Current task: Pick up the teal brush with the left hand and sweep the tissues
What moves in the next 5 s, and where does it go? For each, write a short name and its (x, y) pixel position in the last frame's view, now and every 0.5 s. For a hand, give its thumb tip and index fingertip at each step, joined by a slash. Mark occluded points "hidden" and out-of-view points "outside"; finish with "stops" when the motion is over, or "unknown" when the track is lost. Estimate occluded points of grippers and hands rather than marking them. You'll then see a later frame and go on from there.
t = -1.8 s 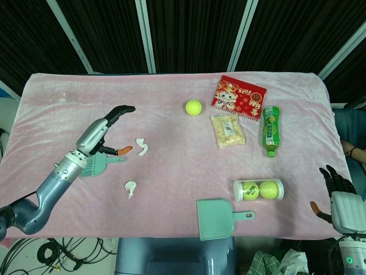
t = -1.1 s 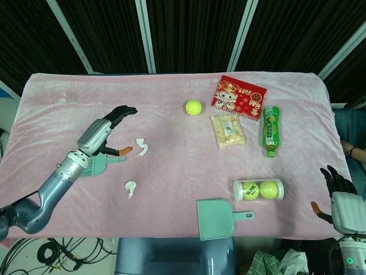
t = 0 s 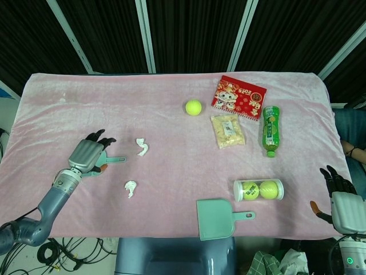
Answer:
teal brush: (97, 161) (97, 161) (97, 161) (97, 161) (97, 161) (100, 161) (104, 171) (112, 185) (130, 177) (149, 167) (158, 150)
crumpled white tissue: (130, 188) (130, 188) (130, 188) (130, 188) (130, 188) (130, 188) (130, 188) (130, 188) (133, 186) (142, 181) (158, 173)
left robot hand: (107, 165)/(116, 140) (108, 166)/(113, 150) (111, 166)/(116, 152) (114, 165)/(117, 154) (115, 164)/(118, 156) (117, 163)/(120, 157) (119, 172)/(122, 165) (128, 187)/(130, 179) (144, 177)/(146, 169) (160, 165)/(161, 156) (165, 147)/(164, 138)

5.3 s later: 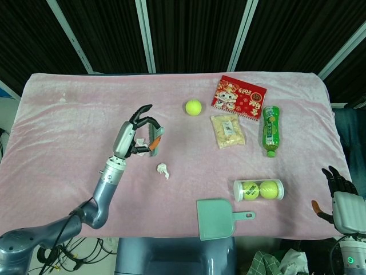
teal brush: (154, 138) (140, 140) (141, 142) (159, 143) (185, 147) (170, 149) (156, 155) (162, 158) (180, 157) (187, 148) (158, 143)
curved white tissue: (142, 147) (142, 147) (142, 147) hidden (163, 156) (163, 156) (163, 156) (163, 156) hidden (188, 155) (193, 154)
crumpled white tissue: (163, 170) (163, 170) (163, 170) (163, 170) (163, 170) (163, 170) (163, 170) (166, 171) (174, 171) (180, 171) (180, 171)
left robot hand: (160, 137)/(159, 128) (149, 137)/(149, 129) (152, 138)/(152, 131) (167, 138)/(167, 130) (188, 137)/(189, 129) (178, 143)/(178, 135) (169, 152)/(170, 145) (174, 156)/(174, 148) (186, 153)/(186, 145) (192, 145)/(191, 136) (170, 144)/(171, 137)

